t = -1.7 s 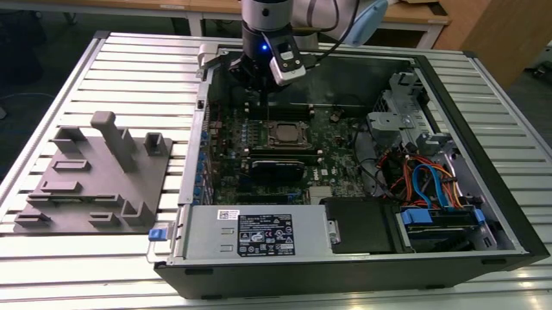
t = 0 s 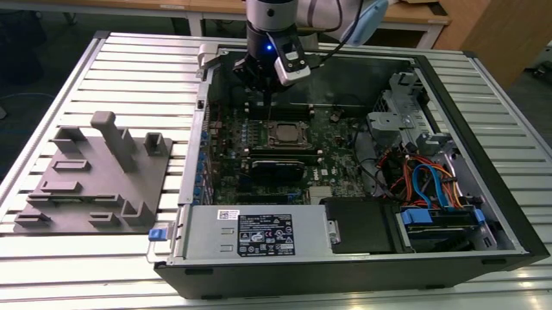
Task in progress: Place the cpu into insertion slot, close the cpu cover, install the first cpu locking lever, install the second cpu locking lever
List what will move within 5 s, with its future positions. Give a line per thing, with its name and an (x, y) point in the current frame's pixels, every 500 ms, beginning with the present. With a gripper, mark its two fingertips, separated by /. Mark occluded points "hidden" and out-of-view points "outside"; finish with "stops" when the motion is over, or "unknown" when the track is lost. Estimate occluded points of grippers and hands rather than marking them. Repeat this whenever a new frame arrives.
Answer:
metal CPU locking lever: (270, 110) (273, 111) (276, 112) (279, 113) stops

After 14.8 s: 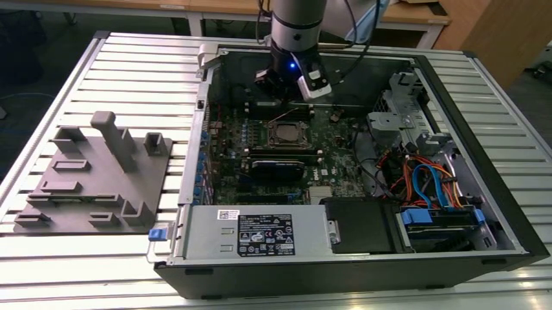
gripper: (283, 115)/(283, 115) (285, 115)/(284, 115) (286, 116)/(286, 116) (288, 116)/(287, 116) (289, 117)/(289, 117) (290, 118)/(290, 118) (291, 119)/(291, 119) stops

